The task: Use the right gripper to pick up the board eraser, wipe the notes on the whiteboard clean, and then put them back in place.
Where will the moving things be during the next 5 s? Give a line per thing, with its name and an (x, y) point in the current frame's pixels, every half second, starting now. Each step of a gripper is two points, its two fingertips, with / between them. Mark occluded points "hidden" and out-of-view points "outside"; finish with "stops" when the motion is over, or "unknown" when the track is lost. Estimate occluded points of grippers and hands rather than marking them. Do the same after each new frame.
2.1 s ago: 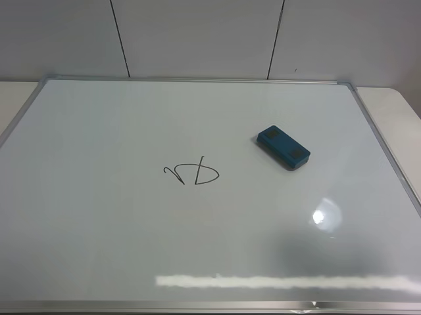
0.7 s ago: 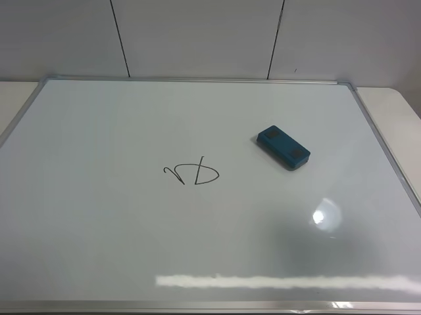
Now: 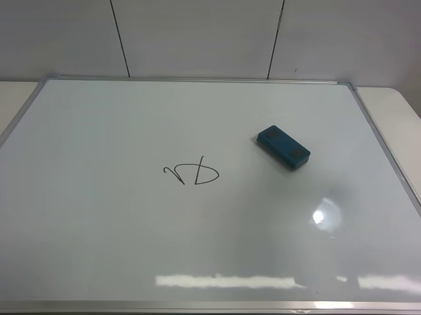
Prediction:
black robot gripper: outside (372, 122)/(420, 108) (322, 121)/(372, 105) (295, 140)/(336, 126) (282, 152)/(316, 135) (265, 156)/(296, 136) (261, 160)/(289, 137) (264, 161)/(291, 138) (270, 161)/(297, 137) (273, 160)/(300, 136) (270, 157)/(298, 134)

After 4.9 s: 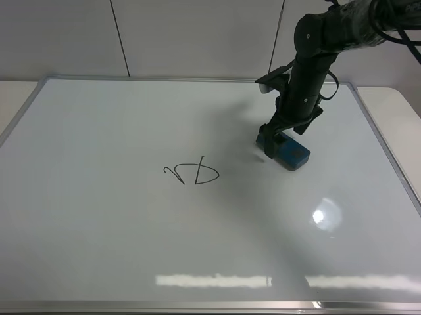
blue board eraser: (284, 148) (284, 148) (284, 150) (285, 154) (285, 156) (279, 152) (248, 146) (228, 150) (199, 155) (189, 174) (189, 175)
black robot gripper: (270, 157)/(299, 134) (266, 157)/(295, 134) (267, 158)/(294, 138) (273, 163)/(294, 145) (276, 164)/(293, 149) (271, 161)/(286, 145) (242, 157)/(253, 140) (224, 162)/(231, 143) (195, 167)/(201, 148) (185, 188)/(191, 167) (185, 188)/(190, 167)

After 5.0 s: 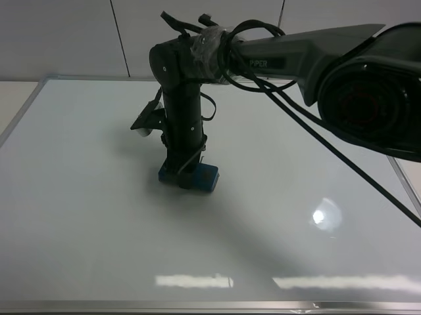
blue board eraser: (189, 175) (210, 161) (219, 156) (209, 160) (195, 167) (180, 174) (177, 161) (185, 132) (193, 104) (227, 92) (287, 95)
black robot gripper: (185, 188)/(190, 167) (205, 172)/(213, 153) (214, 166)/(222, 148) (205, 173)/(211, 152) (191, 180)/(196, 159) (176, 188)/(180, 166) (173, 176)/(179, 154) (178, 148)/(190, 127) (184, 119)/(200, 100) (214, 104)/(238, 90) (267, 101)/(302, 94)

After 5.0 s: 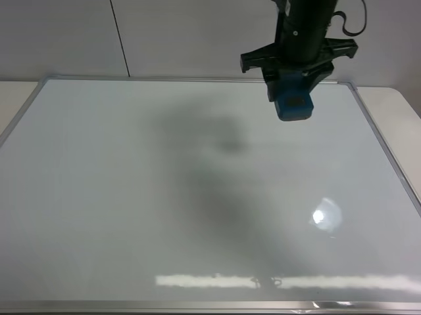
blue board eraser: (291, 95) (329, 129) (335, 148) (320, 158) (312, 164) stops
black robot gripper: (272, 101)/(307, 94) (310, 134)/(346, 130) (316, 154)/(351, 150) (303, 164)/(336, 160) (296, 169)/(328, 165) (290, 170)/(330, 167) (284, 171)/(335, 168) outside outside outside outside

